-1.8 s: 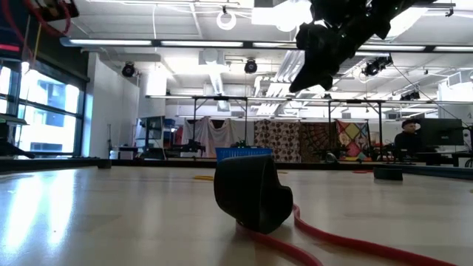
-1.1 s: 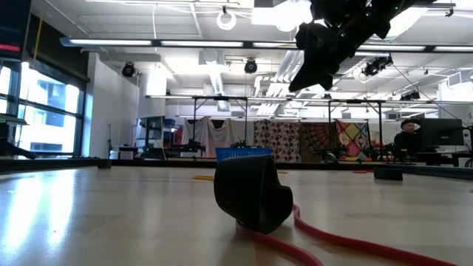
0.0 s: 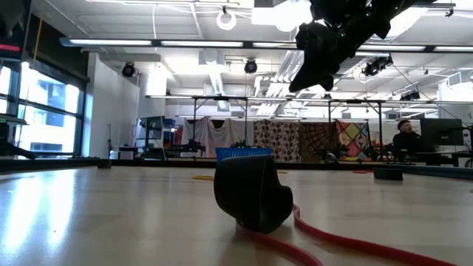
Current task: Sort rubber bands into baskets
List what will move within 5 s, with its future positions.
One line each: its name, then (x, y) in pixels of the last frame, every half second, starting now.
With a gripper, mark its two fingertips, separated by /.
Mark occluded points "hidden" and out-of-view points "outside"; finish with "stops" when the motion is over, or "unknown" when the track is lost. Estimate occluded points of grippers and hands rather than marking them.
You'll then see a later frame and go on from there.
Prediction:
yellow rubber band: (472, 191) (472, 191) (472, 191) (472, 191) (466, 185) (460, 179) hidden hidden hidden hidden hidden
robot's left gripper: outside outside outside outside (147, 4)/(147, 4) (192, 25)/(192, 25) (209, 41)/(209, 41) (217, 32)/(217, 32) (217, 32)/(217, 32) (216, 41)/(216, 41) (215, 45)/(215, 45)
robot's right gripper: (291, 90)/(291, 91) (319, 84)/(318, 92) (437, 118)/(425, 127) outside outside (467, 134)/(467, 134) (463, 26)/(462, 26) outside outside outside outside

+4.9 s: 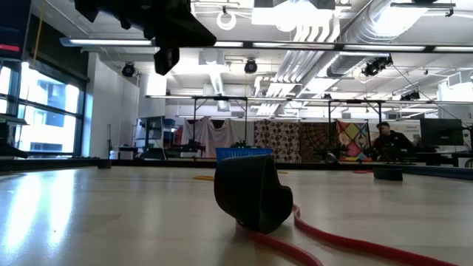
robot's left gripper: (216, 43)/(216, 43) (216, 66)/(216, 65) (219, 98)/(221, 91) (218, 119)/(221, 112) (210, 125)/(213, 120) (197, 137)/(200, 132) (193, 157)/(194, 155) (196, 174)/(198, 174) (199, 171)/(202, 170) (196, 183)/(199, 181) (197, 183)/(198, 183)
robot's right gripper: outside outside outside (390, 69)/(390, 69) (351, 112)/(351, 112) (316, 105)/(316, 105) (295, 87)/(295, 87) stops

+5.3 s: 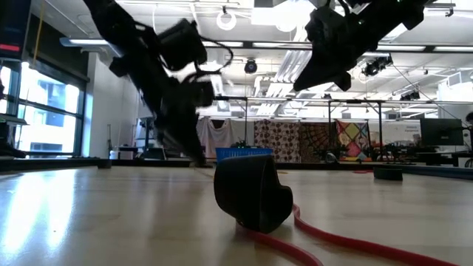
yellow rubber band: (206, 172) (215, 117) (243, 80) (271, 44) (272, 41) (273, 49) (293, 55) (325, 47) hidden hidden hidden
robot's left gripper: (203, 164)/(203, 164) (215, 106)/(215, 106) (243, 54)/(243, 54) (255, 24)/(255, 24) (267, 11)/(267, 11) (268, 8)/(268, 7) (264, 12)/(269, 2) (268, 8)/outside (263, 23)/(264, 18) stops
robot's right gripper: (295, 90)/(295, 90) (295, 90)/(295, 90) (278, 56)/(278, 57) (265, 19)/(270, 37) (259, 18)/(263, 34) (260, 27)/(261, 28) (278, 25)/(278, 25) (332, 22)/(332, 22) outside outside outside

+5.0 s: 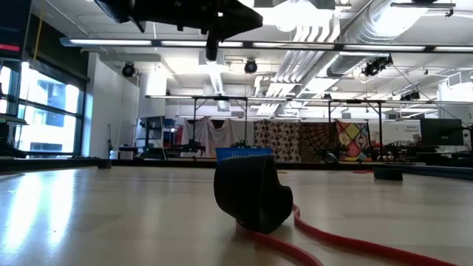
wide black rubber band: (104, 164) (104, 164) (104, 164) (104, 164) (104, 164) (106, 164) (120, 159) (153, 138) (191, 130) (223, 127) (227, 143)
robot's left gripper: (264, 22)/(264, 20) (255, 43)/(255, 43) (189, 83)/(189, 83) (131, 126)/(132, 126) (110, 143)/(119, 146) (105, 158)/(112, 161) (125, 162)/(125, 162) (155, 132)/(155, 132) (207, 106)/(207, 106) (228, 124)/(228, 124) (230, 141)/(230, 141)
robot's right gripper: outside outside outside (406, 63)/(405, 70) (376, 59)/(376, 65) (373, 61)/(372, 67) (330, 49)/(331, 55) (296, 61)/(296, 61) (291, 68)/(291, 68) (285, 61)/(285, 61) (285, 60)/(285, 60)

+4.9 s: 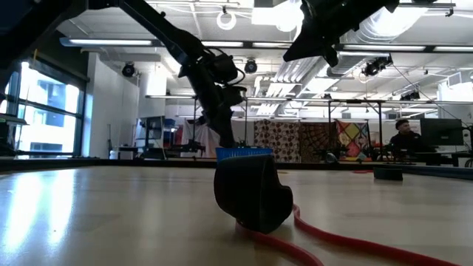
robot's left gripper: (230, 140)/(230, 140) (232, 144)/(232, 144) (233, 146)/(234, 146) (231, 145)/(234, 145) (239, 118)/(240, 118) (239, 102)/(239, 102) (232, 87)/(232, 87) (236, 73)/(236, 73) (229, 70)/(229, 70) (203, 61)/(203, 61) (196, 63)/(196, 63)
robot's right gripper: (285, 60)/(285, 60) (284, 61)/(284, 61) (284, 61)/(284, 61) (285, 61)/(285, 61) (286, 64)/(286, 64) (288, 66)/(288, 66) (290, 68)/(290, 68) (292, 72)/(292, 72) (305, 97)/(306, 98) (346, 124)/(354, 124) (359, 151)/(366, 151)

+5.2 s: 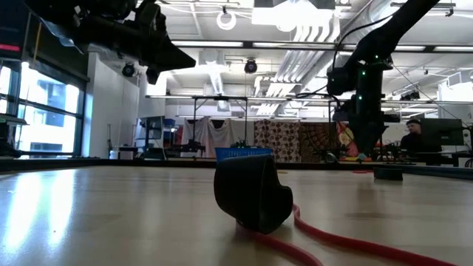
red rubber band: (364, 171) (364, 171) (364, 171) (364, 171) (364, 171) (361, 172) (360, 172) (360, 172) (360, 172) (350, 167) (335, 160)
robot's right gripper: (363, 153)/(370, 152) (367, 166)/(374, 166) (365, 165)/(370, 165) (358, 165)/(372, 165) (360, 170)/(368, 170) (361, 175)/(361, 175) (343, 138)/(343, 138) (344, 160)/(358, 162) (350, 174)/(357, 175) (340, 166)/(340, 166) (306, 122)/(306, 122)

